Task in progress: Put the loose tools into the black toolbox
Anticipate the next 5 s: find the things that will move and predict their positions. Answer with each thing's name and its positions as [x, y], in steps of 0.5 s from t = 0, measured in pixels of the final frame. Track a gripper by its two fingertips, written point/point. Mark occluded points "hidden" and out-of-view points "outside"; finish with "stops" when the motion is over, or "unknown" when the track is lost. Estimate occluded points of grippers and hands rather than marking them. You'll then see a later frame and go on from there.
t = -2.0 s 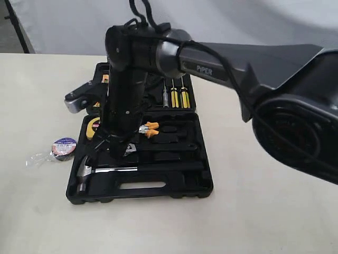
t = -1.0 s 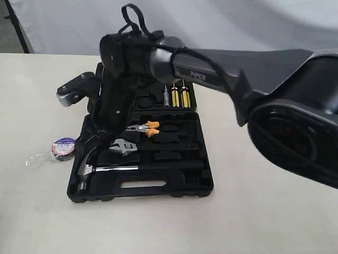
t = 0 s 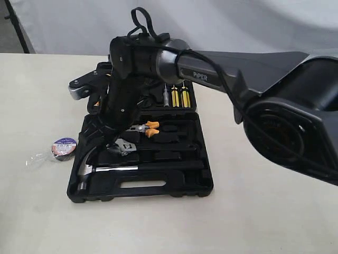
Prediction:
wrapped electrical tape roll: [63, 149] [63, 149] [63, 149] [63, 149] [63, 149] [63, 149] [62, 154] [92, 89] [142, 95] stops
robot's right gripper: [110, 144]/[110, 144] [143, 122]/[143, 122] [126, 143]/[126, 143] [115, 151]/[115, 151] [60, 126]/[64, 124] [45, 165]/[68, 135] [48, 168]/[64, 147] [95, 89]/[118, 80] [129, 98]/[150, 96] [131, 99]/[153, 98] [128, 99]/[159, 95]

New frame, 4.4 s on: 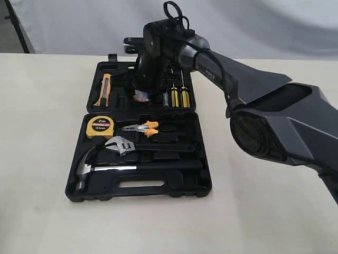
robot's right gripper: [130, 98]/[152, 97] [129, 101]/[158, 98] [137, 79]/[141, 78] [140, 96]/[140, 96] [145, 82]/[145, 81] [257, 86]/[257, 86] outside outside outside outside outside

